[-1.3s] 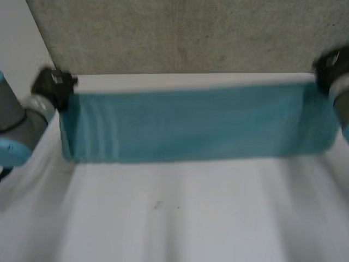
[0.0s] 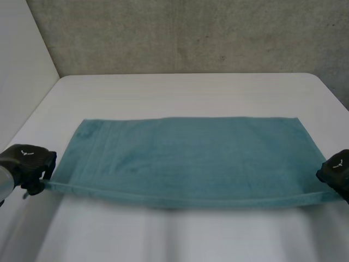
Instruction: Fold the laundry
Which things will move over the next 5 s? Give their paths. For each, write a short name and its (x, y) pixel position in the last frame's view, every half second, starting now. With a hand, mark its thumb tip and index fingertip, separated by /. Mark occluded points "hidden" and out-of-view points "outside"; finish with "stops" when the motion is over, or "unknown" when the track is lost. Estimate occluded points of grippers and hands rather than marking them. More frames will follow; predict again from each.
teal towel: (192, 162) (190, 149) (192, 143) (195, 144) (195, 143) (197, 143) stops
left robot hand: (41, 186)/(48, 178) (63, 140)/(70, 127) (82, 125)/(91, 96) (92, 139)/(99, 94) (97, 152)/(100, 102) (96, 155)/(100, 105) (96, 156)/(99, 106) (97, 157)/(101, 107) stops
right robot hand: (330, 186)/(321, 179) (308, 139)/(300, 128) (298, 117)/(292, 92) (311, 137)/(304, 108) (323, 160)/(317, 141) (327, 158)/(324, 152) (340, 165)/(335, 145) (334, 165)/(328, 144) (329, 169)/(322, 146) (331, 160)/(325, 135) (331, 158)/(324, 133)

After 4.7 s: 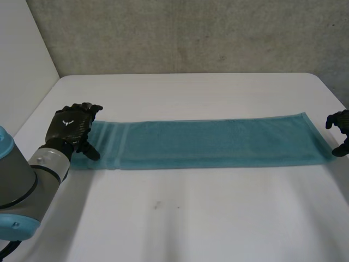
teal towel: (199, 143) (199, 143) (200, 142) (215, 145) (201, 145) (163, 147) (163, 147) (163, 147) (213, 154) (222, 157) (218, 160)
left robot hand: (98, 158)/(102, 108) (98, 158)/(103, 108) (99, 158)/(103, 108) (98, 158)/(102, 108) (87, 147)/(89, 97) (61, 130)/(57, 77) (97, 140)/(103, 87) (118, 151)/(129, 99) (123, 152)/(134, 100) (136, 149)/(148, 96) (191, 155)/(202, 101)
right robot hand: (334, 153)/(328, 127) (329, 161)/(322, 137) (329, 157)/(327, 144) outside (263, 99)/(256, 87) (111, 169)/(98, 160) (187, 146)/(173, 102) (227, 166)/(220, 150) (271, 147)/(269, 132) (233, 138)/(223, 117) (240, 147)/(229, 102)

